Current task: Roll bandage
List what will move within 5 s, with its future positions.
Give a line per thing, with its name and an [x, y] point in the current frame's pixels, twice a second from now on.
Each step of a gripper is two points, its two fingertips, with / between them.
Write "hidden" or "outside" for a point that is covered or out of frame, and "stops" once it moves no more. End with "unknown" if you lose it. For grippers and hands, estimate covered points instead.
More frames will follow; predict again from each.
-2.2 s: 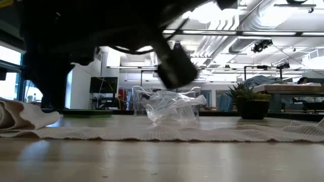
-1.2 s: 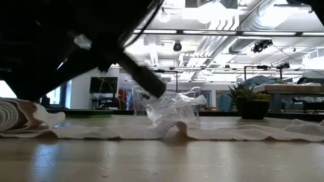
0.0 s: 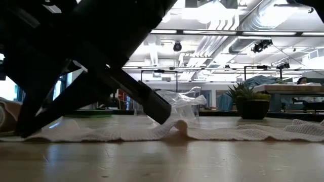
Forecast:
robot's left gripper: [50, 109]/[50, 109] [46, 110]/[46, 110] [49, 109]/[49, 109] [54, 103]/[54, 103] [54, 99]/[54, 99] [31, 121]/[31, 121] [33, 114]/[33, 114] [21, 117]/[21, 117] [26, 108]/[21, 106] [24, 48]/[21, 37] outside
robot's right gripper: [28, 128]/[28, 128] [17, 104]/[17, 104] outside [29, 142]/[29, 142] [37, 140]/[37, 140] [36, 140]/[36, 140] [36, 141]/[36, 141] [33, 139]/[33, 139] [35, 129]/[35, 129] [184, 70]/[184, 70] [271, 73]/[271, 73]

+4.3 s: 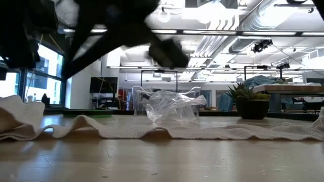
beige elastic bandage: [142, 128] [142, 128] [142, 128] [148, 130] [163, 129] stops
robot's left gripper: [34, 71]/[30, 65] outside [20, 48]/[20, 47] [29, 102]/[29, 102] outside outside outside outside outside outside outside
robot's right gripper: [61, 77]/[61, 77] [262, 74]/[262, 74] [318, 72]/[318, 72] [304, 95]/[304, 95] [288, 113]/[288, 113] [278, 125]/[278, 125] outside [310, 100]/[310, 100] outside [318, 86]/[318, 86] outside

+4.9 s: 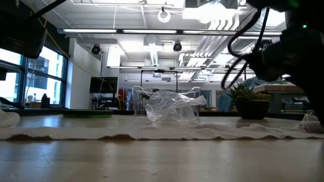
beige elastic bandage: [161, 131] [161, 131] [161, 131] [160, 131] [161, 130] [161, 129] [159, 129] [155, 129] [151, 129] stops
robot's left gripper: outside outside outside outside outside outside outside outside [17, 86]/[17, 86] outside [11, 94]/[11, 94]
robot's right gripper: outside outside [302, 107]/[302, 107] outside [312, 111]/[312, 111] [293, 96]/[293, 96] [294, 123]/[294, 123] outside outside outside outside

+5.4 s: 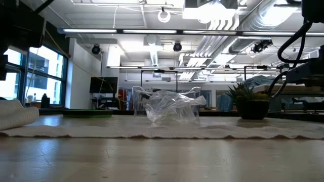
beige elastic bandage: [150, 129] [156, 132] [157, 133] [157, 132] [156, 132] [156, 132] [155, 132] [153, 131] stops
robot's right gripper: outside outside outside outside [273, 85]/[273, 85] [98, 72]/[98, 72] [61, 119]/[61, 119] [79, 129]/[79, 129] stops

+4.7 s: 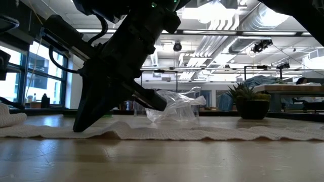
robot's left gripper: outside outside outside outside outside outside outside outside [35, 103]/[35, 103] outside outside
robot's right gripper: [79, 130]/[79, 130] [80, 130]/[80, 130] [85, 131]/[85, 131] [86, 131]/[86, 131] [87, 131]/[87, 131] [93, 135]/[93, 135] [114, 138]/[114, 138] [119, 139]/[119, 139] [117, 138]/[117, 138] [141, 142]/[141, 142] [176, 133]/[176, 133]

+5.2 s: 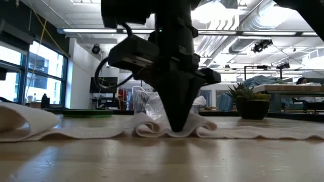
robot's right gripper: [179, 130]/[179, 130] [162, 115]/[162, 115] [128, 108]/[128, 108] [101, 127]/[101, 127] [132, 135]/[132, 135] [120, 133]/[120, 133] [126, 120]/[126, 120] [35, 74]/[35, 74] outside/[1, 80] outside/[15, 100] outside/[12, 100]

